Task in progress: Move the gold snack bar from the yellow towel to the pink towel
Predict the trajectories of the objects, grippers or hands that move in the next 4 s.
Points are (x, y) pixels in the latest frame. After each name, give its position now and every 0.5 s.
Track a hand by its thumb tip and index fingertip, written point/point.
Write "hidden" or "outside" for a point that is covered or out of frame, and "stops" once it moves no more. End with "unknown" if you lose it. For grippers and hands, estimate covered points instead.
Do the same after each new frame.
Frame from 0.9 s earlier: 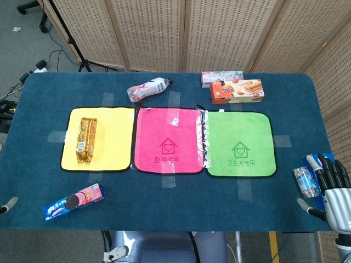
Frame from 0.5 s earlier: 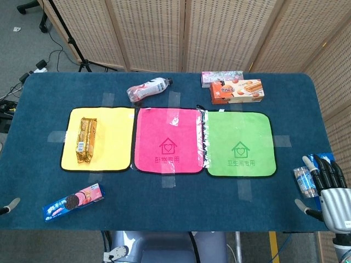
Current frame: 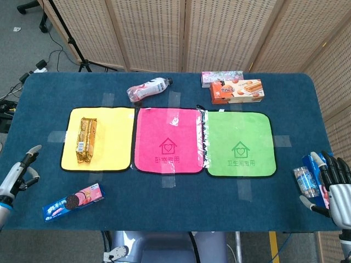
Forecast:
gold snack bar: (86, 140) (86, 140) (90, 140) (107, 139) (128, 139) (146, 141) (159, 143) stops
left robot hand: (29, 169)/(41, 146) (54, 140)/(63, 124) (75, 140)/(83, 126) (98, 138)/(105, 123) (121, 139)/(127, 124) (139, 139)/(146, 124) (153, 141)/(160, 127) (150, 140)/(149, 117) (91, 158)/(80, 120)
right robot hand: (301, 197)/(312, 153) (301, 194)/(312, 150) (302, 193)/(314, 149) (305, 192)/(319, 148) (306, 192)/(321, 147) (308, 193)/(322, 146) (309, 193)/(322, 146) (309, 192)/(323, 147) (306, 193)/(319, 149)

